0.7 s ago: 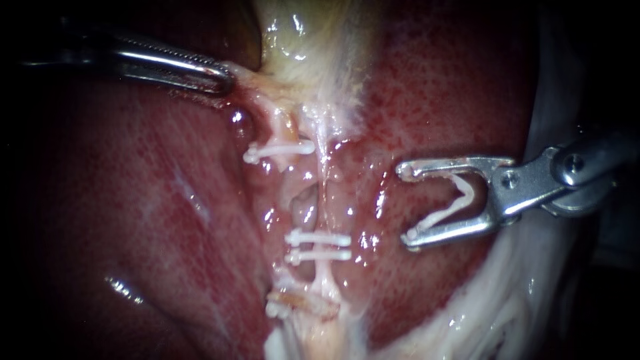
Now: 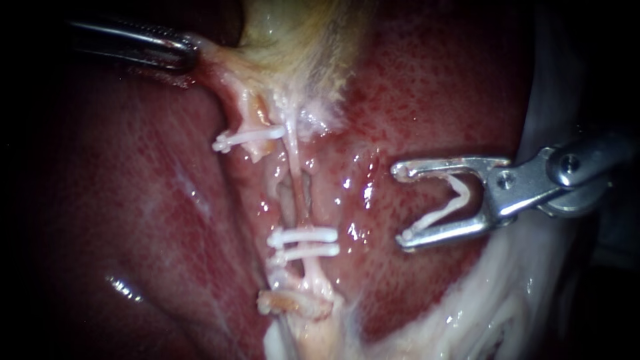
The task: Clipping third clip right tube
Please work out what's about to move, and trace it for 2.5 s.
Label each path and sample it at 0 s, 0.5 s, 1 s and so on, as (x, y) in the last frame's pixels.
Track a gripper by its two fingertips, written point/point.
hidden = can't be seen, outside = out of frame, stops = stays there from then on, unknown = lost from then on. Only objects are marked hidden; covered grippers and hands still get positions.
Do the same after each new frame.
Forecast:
white surgical clip: (438, 200) (371, 201) (327, 197) (301, 193) (301, 185) (301, 178)
right gripper: (393, 171)/(399, 242) (332, 173)/(330, 237) (294, 173)/(289, 228) (260, 174)/(262, 221) (261, 174)/(264, 205) (263, 173)/(266, 190)

